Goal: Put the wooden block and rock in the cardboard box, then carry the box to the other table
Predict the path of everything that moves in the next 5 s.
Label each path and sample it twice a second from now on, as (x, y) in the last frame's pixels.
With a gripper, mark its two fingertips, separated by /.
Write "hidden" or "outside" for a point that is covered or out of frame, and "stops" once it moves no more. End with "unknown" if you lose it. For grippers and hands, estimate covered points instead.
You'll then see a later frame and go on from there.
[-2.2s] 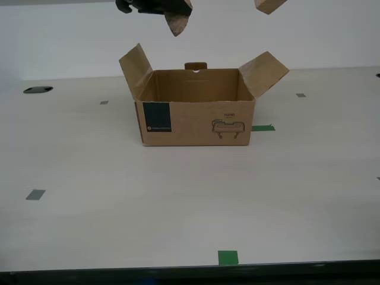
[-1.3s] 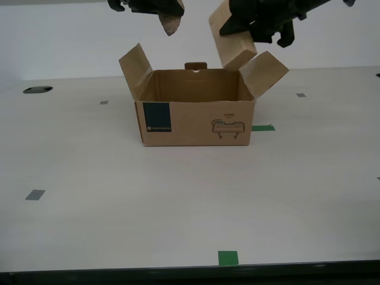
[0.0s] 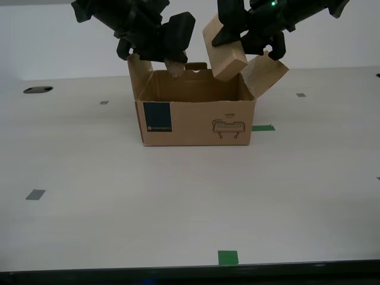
cardboard box: (198, 102) (198, 102) (198, 102) (199, 102) (200, 97) (194, 97) (191, 98) stops
wooden block: (225, 47) (225, 47) (226, 48) (223, 63) (198, 91) (176, 105) (167, 112) stops
pinkish-brown rock: (176, 62) (175, 63) (174, 64) (190, 92) hidden (179, 101) stops
left gripper: (173, 61)/(187, 61) (172, 62)/(187, 62) (171, 64)/(186, 64) (170, 64)/(189, 62) (170, 64)/(195, 58) (171, 40)/(199, 26) (170, 17)/(199, 0) (160, 13)/(190, 0) outside outside (109, 24)/(150, 4)
right gripper: (212, 45)/(228, 50) (212, 45)/(228, 51) (213, 45)/(229, 51) (211, 44)/(229, 52) (209, 37)/(230, 49) (231, 12)/(250, 18) (258, 0)/(278, 1) outside outside outside (276, 7)/(292, 15)

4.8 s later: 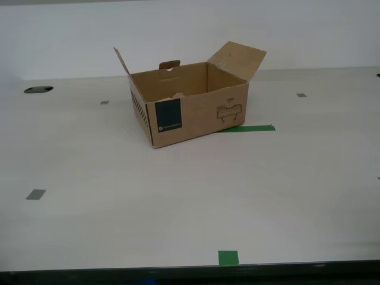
left gripper: outside (106, 30)/(147, 11) (102, 54)/(142, 38) (111, 74)/(150, 60) (115, 81)/(152, 67) (118, 88)/(155, 73) (115, 87)/(151, 73) (116, 90)/(151, 76) (123, 93)/(156, 78) (128, 88)/(160, 73) (130, 84)/(161, 69)
right gripper: outside (273, 9)/(289, 17) (261, 13)/(281, 23) (255, 15)/(276, 26) (249, 26)/(269, 37) (244, 37)/(262, 48) (230, 46)/(250, 54) (223, 52)/(242, 59) (225, 58)/(244, 63) (227, 61)/(245, 65) (228, 61)/(244, 65)

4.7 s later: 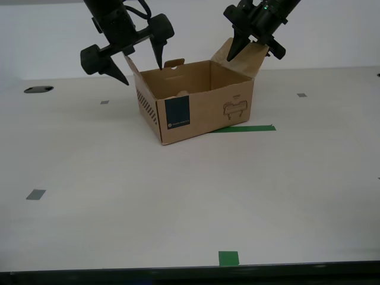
cardboard box: (197, 96) (197, 96) (197, 96) (196, 95) (196, 95) (196, 96) (201, 88) (202, 78) (203, 72) (205, 66) (214, 75)
pinkish-brown rock: (183, 100) (183, 100) (183, 100) (183, 100) (183, 100) (183, 100) (187, 93) hidden hidden hidden hidden
left gripper: (129, 85)/(161, 70) (130, 83)/(162, 68) (131, 82)/(163, 66) (141, 78)/(146, 74) (141, 82)/(145, 79) (141, 83)/(145, 82) (142, 82)/(146, 80) (140, 70)/(144, 68) (140, 64)/(144, 62) (141, 59)/(145, 57) (150, 59)/(154, 58)
right gripper: (227, 61)/(245, 65) (228, 61)/(244, 65) (229, 61)/(244, 65) (233, 63)/(237, 65) (234, 64)/(237, 65) (234, 65)/(238, 66) (236, 48)/(239, 49) (240, 36)/(243, 38) (245, 28)/(249, 29) (251, 20)/(255, 21) (265, 30)/(269, 32)

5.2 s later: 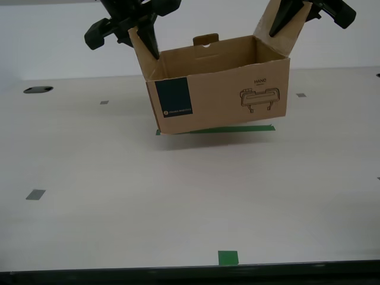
cardboard box: (218, 80) (225, 82) (226, 79) (227, 80) (229, 82) (231, 82) (230, 89) (230, 91) (233, 94) (238, 97) (243, 101)
left gripper: (154, 60)/(159, 59) (159, 59)/(164, 57) (158, 48)/(163, 46) (159, 47)/(164, 45) (157, 50)/(162, 49) (155, 52)/(160, 51) (156, 52)/(161, 51) (154, 58)/(158, 56) (152, 62)/(157, 60) stops
right gripper: (271, 36)/(274, 38) (281, 40)/(284, 42) (282, 40)/(285, 42) (283, 41)/(286, 42) (286, 43)/(289, 45) (289, 38)/(293, 40) (293, 53)/(296, 54) (294, 52)/(298, 54) (298, 50)/(302, 52) (306, 53)/(310, 55) (314, 55)/(318, 57)

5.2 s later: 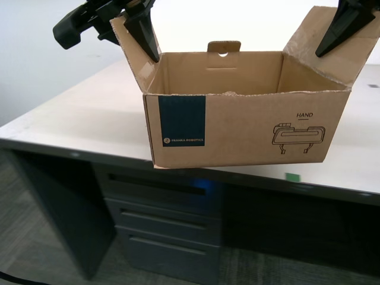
cardboard box: (245, 103) (239, 91) (241, 87) (242, 91) (240, 79) (238, 67) (239, 65) (240, 65) (240, 65) (234, 68) (237, 69)
wooden block: hidden hidden hidden hidden hidden (200, 83) hidden hidden hidden (194, 90) (197, 89)
pinkish-brown rock: (230, 105) (229, 94) (229, 89) hidden hidden (217, 66) (218, 67) (218, 68) (218, 68) (213, 71) (214, 71)
left gripper: (154, 64)/(159, 62) (148, 65)/(153, 63) (149, 61)/(154, 59) (159, 52)/(163, 50) (158, 45)/(163, 43) (157, 38)/(162, 36) (158, 36)/(163, 35) (159, 36)/(163, 34) (159, 36)/(163, 34) (149, 44)/(153, 43) (151, 45)/(157, 43)
right gripper: (317, 56)/(321, 58) (315, 31)/(318, 33) (315, 26)/(318, 28) (306, 48)/(310, 49) (300, 33)/(304, 35) (294, 18)/(298, 20) (293, 16)/(297, 18) stops

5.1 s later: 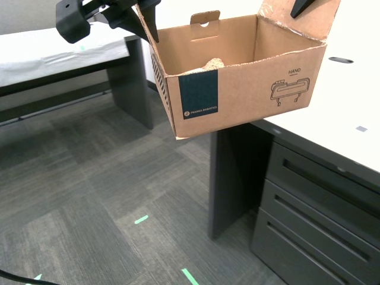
cardboard box: (238, 68) (224, 61) (226, 67) (227, 72) (223, 72) (207, 72) (195, 73) (200, 76) (203, 75) stops
wooden block: (198, 89) (181, 80) (183, 88) (185, 94) (185, 94) hidden hidden hidden hidden hidden hidden
pinkish-brown rock: (214, 71) (205, 60) (206, 67) (207, 72) (205, 72) (199, 73) (195, 74) hidden hidden hidden hidden
left gripper: (153, 44)/(159, 43) (141, 29)/(145, 28) (138, 42)/(143, 40) (137, 52)/(142, 50) (134, 51)/(140, 49) (122, 46)/(127, 43) (113, 41)/(118, 38) (118, 40)/(123, 37) (121, 39)/(125, 36) stops
right gripper: (292, 17)/(296, 19) (287, 18)/(290, 20) (287, 19)/(291, 21) (287, 21)/(291, 23) (286, 21)/(289, 23) (278, 21)/(282, 23) (272, 22)/(276, 24) (273, 24)/(277, 25) (275, 23)/(278, 25) stops

